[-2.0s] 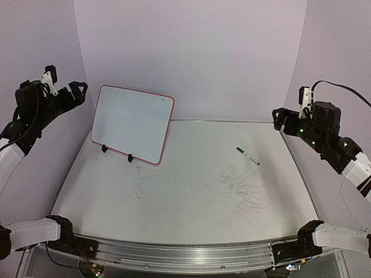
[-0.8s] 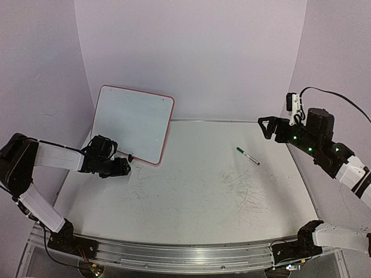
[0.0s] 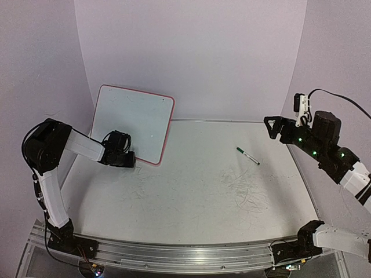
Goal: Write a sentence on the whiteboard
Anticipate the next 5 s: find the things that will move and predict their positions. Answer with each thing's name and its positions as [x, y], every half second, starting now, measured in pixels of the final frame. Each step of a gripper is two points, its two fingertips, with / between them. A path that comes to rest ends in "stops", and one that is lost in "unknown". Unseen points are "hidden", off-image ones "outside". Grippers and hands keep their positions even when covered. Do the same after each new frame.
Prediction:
red-framed whiteboard: [132, 122] [134, 123] [150, 131] [162, 136] [166, 137] [166, 137] [166, 137] [170, 139] [182, 148] [186, 152] [186, 152]
left gripper: [134, 162]/[132, 158] [140, 161]/[137, 159] [158, 172]/[155, 170] [178, 179]/[173, 177] [177, 168]/[172, 166] [151, 140]/[147, 138] [138, 131]/[134, 130] [139, 132]/[135, 131] [141, 132]/[136, 130] [143, 129]/[139, 128] [150, 127]/[146, 126]
right gripper: [264, 120]/[265, 118] [257, 127]/[259, 125] [247, 138]/[248, 135] [235, 150]/[236, 148] [199, 166]/[202, 163] [176, 178]/[182, 175] [175, 179]/[179, 176] [183, 180]/[187, 178] [201, 187]/[205, 185] [218, 181]/[222, 179] [254, 143]/[257, 139]

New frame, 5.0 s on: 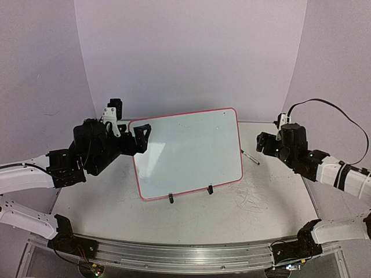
white marker pen: [249, 156] [249, 156] [249, 156] [251, 157] [257, 156] [248, 140] [209, 164] [206, 165] [200, 152] [191, 129] [188, 124]
green marker cap: [240, 150] [240, 150] [240, 150] [243, 150] [252, 145] [242, 125] [198, 152] [193, 154] [184, 142] [172, 122] [168, 119]
left gripper: [150, 127]/[147, 126] [162, 131]/[159, 129] [165, 134]/[162, 133] [163, 132]/[161, 131] [165, 132]/[163, 130] [190, 141]/[188, 140] [196, 142]/[194, 140] [199, 155]/[197, 152] [190, 141]/[189, 139] [178, 121]/[176, 118] [175, 117]/[173, 114]
right gripper: [257, 141]/[259, 137] [251, 151]/[257, 146] [246, 157]/[252, 154] [250, 159]/[253, 157] [256, 157]/[258, 155] [247, 144]/[250, 142] [210, 167]/[212, 164] [206, 168]/[208, 166] [204, 160]/[206, 157] [200, 141]/[202, 137] [193, 127]/[195, 122]

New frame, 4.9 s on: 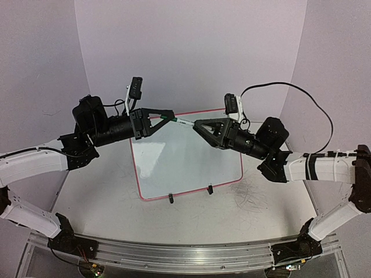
white marker pen: [188, 123] [191, 126] [191, 126] [191, 127] [237, 123] [241, 126] [239, 128] [238, 129] [238, 130] [243, 130] [246, 133]
green marker cap: [168, 118] [172, 121] [172, 121] [172, 121] [123, 102] hidden hidden hidden [111, 179] stops
left gripper: [174, 116]/[172, 113] [178, 119]/[177, 116] [179, 119]/[177, 116] [179, 119]/[177, 116] [128, 100]/[126, 97] [110, 163]/[107, 162] [112, 179]/[109, 178] [114, 176]/[108, 175] [114, 171]/[106, 170] [115, 137]/[112, 135] [127, 139]/[125, 137]
right gripper: [194, 127]/[196, 122] [190, 126]/[192, 122] [188, 127]/[190, 124] [188, 128]/[190, 124] [235, 125]/[237, 122] [237, 127]/[239, 125] [237, 129]/[238, 126] [236, 130]/[238, 127] [235, 131]/[237, 128] [240, 131]/[242, 128] [242, 134]/[244, 131]

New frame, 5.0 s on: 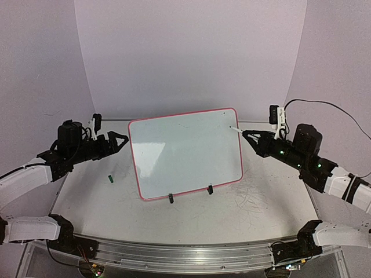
white marker pen: [246, 133] [219, 132] [183, 132] [164, 130] [154, 136] [150, 139] [147, 144] [144, 143] [143, 146] stops
left gripper: [128, 140]/[126, 137] [129, 144]/[126, 141] [130, 144]/[127, 142] [130, 143]/[128, 141] [131, 143]/[130, 141] stops
right gripper: [242, 134]/[244, 131] [216, 133]/[218, 130] [178, 132]/[180, 129] [159, 130]/[161, 128] [149, 136]/[151, 134] [144, 140]/[146, 137] [140, 145]/[142, 142] [138, 144]/[140, 141] [136, 147]/[138, 145] stops

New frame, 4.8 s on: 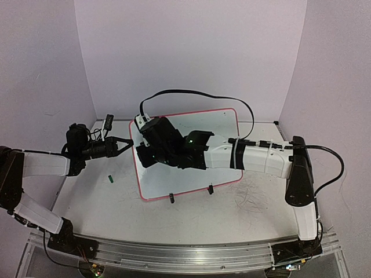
white marker pen: [143, 149] [145, 149] [147, 149] [146, 145] [146, 150] [146, 150] [146, 150] [146, 150] [146, 152] [148, 156] [152, 156]
right gripper: [136, 149]/[138, 147] [138, 149]/[141, 147] [141, 149]/[143, 146] [141, 145]/[142, 143] [140, 150]/[142, 147] [140, 150]/[142, 148] [140, 150]/[142, 148] [140, 150]/[142, 148] [140, 152]/[142, 150] [142, 156]/[144, 154] [146, 156]/[148, 154]

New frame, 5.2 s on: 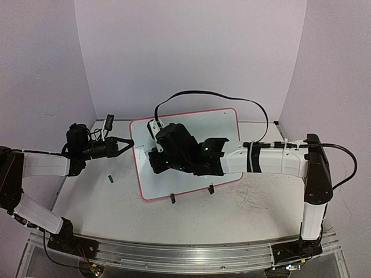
white marker pen: [154, 154] [153, 149] [152, 150] [152, 151] [151, 155] [151, 157] [153, 157] [154, 155] [152, 153] [158, 155] [162, 156]
right gripper: [148, 154]/[150, 152] [148, 149]/[150, 147] [147, 150]/[149, 148] [147, 151]/[149, 148] [146, 155]/[147, 153] [146, 157]/[148, 155] [147, 157]/[149, 155] [148, 154]/[150, 152] [147, 153]/[148, 151] [152, 155]/[154, 152] [157, 156]/[159, 153]

